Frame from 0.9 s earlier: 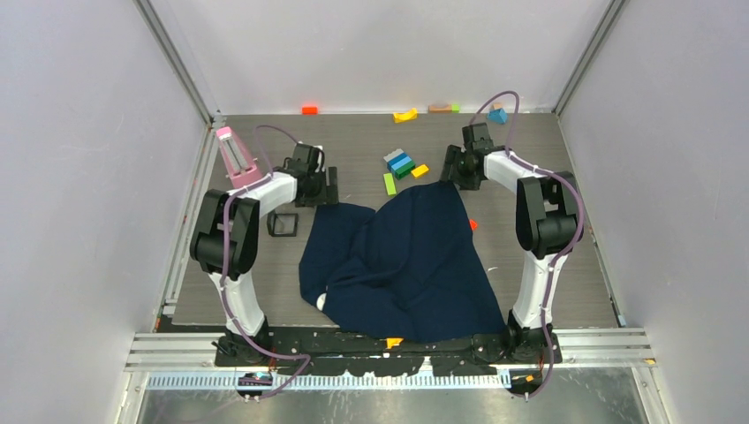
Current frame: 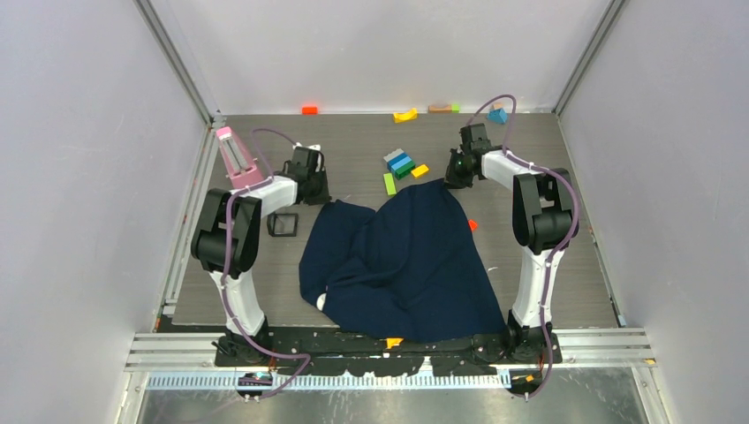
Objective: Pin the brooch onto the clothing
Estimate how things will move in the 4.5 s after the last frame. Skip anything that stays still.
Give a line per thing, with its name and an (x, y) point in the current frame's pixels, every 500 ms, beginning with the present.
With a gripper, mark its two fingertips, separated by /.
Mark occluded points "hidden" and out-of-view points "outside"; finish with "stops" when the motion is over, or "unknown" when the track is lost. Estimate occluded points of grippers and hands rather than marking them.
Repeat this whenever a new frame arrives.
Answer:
navy blue T-shirt: (401, 266) (403, 242) (411, 183) (415, 167) (413, 192) (409, 217) (405, 224) stops
robot's left gripper: (328, 201)/(329, 201) (320, 175)/(321, 175) (285, 109)/(286, 109) (148, 89)/(150, 90) (223, 61)/(225, 61) (328, 61)/(339, 64) (336, 108)/(366, 115) (308, 155)/(340, 154) (241, 201)/(282, 200) (234, 222)/(275, 220)
robot's right gripper: (443, 186)/(443, 186) (463, 155)/(463, 155) (519, 103)/(519, 103) (684, 121)/(684, 121) (616, 106)/(616, 106) (524, 125)/(533, 129) (508, 130)/(532, 142) (515, 151)/(543, 164) (523, 183)/(554, 196) (518, 191)/(548, 204)

